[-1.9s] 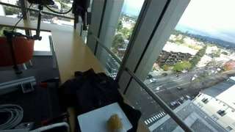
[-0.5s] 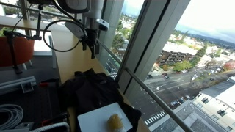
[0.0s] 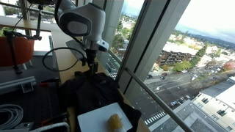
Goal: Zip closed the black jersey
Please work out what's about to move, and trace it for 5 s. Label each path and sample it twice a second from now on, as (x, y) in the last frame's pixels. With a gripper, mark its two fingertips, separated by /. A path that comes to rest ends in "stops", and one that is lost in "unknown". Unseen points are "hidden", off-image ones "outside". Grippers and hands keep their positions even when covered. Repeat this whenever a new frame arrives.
gripper: (91, 74)/(84, 66) (94, 87)/(87, 78) (99, 94)/(92, 86) (101, 100)/(94, 91) (103, 102)/(96, 93) (104, 102)/(97, 94) (103, 103)/(96, 95) (102, 104)/(95, 96) (101, 105)/(96, 98) (101, 103)/(99, 101) (100, 102)/(99, 101)

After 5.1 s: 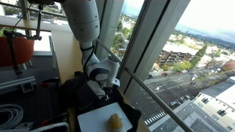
gripper: (100, 102)/(99, 101) (100, 98)/(100, 97) (98, 93)/(97, 92) (95, 90)/(95, 90) (95, 86)/(94, 86) (94, 83)/(94, 83) (92, 81)/(92, 81) (91, 80)/(90, 79) (90, 78)/(90, 77) (88, 74)/(87, 74) (86, 73)/(86, 73)

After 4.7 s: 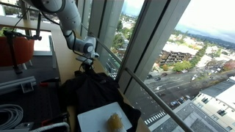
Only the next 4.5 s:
gripper: (87, 74)/(87, 74) (86, 72)/(86, 72) (87, 72)/(86, 71) (88, 68)/(84, 67) (93, 62)/(86, 60) (98, 64)/(90, 60) (98, 65)/(92, 60) (96, 65)/(91, 59) (96, 63)/(92, 56) (97, 62)/(93, 55)

